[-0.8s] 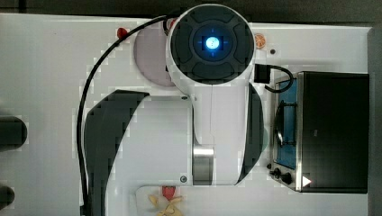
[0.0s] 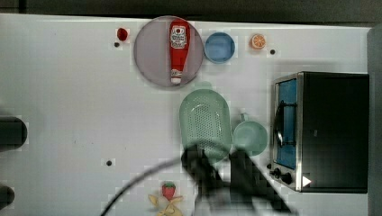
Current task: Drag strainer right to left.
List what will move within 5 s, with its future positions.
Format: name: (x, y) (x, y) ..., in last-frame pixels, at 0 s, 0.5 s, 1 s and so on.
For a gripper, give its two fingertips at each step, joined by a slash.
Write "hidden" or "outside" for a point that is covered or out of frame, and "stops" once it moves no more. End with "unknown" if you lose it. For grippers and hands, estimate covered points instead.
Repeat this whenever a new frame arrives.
green oval strainer: (205, 126) (205, 126) (203, 127) (198, 128) (194, 129) (188, 131) (175, 131) (155, 128) (130, 128) (112, 128) (101, 127)
gripper: (227, 195)/(199, 158) (208, 158)/(196, 131) (193, 147)/(188, 122) (191, 137)/(187, 113) (186, 145)/(183, 122) (170, 143)/(167, 120) (154, 144)/(152, 120) (140, 140)/(141, 116) (112, 137)/(112, 112) (98, 137)/(99, 113) (86, 138)/(88, 115)

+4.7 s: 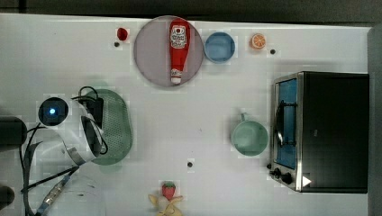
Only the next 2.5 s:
green oval strainer: (106, 127) (98, 128) (89, 128) (83, 129) stops
gripper: (90, 136)/(92, 112) (83, 135)/(85, 111) (72, 136)/(74, 112) (76, 144)/(74, 120) (91, 124)/(80, 96) (184, 97)/(167, 59)

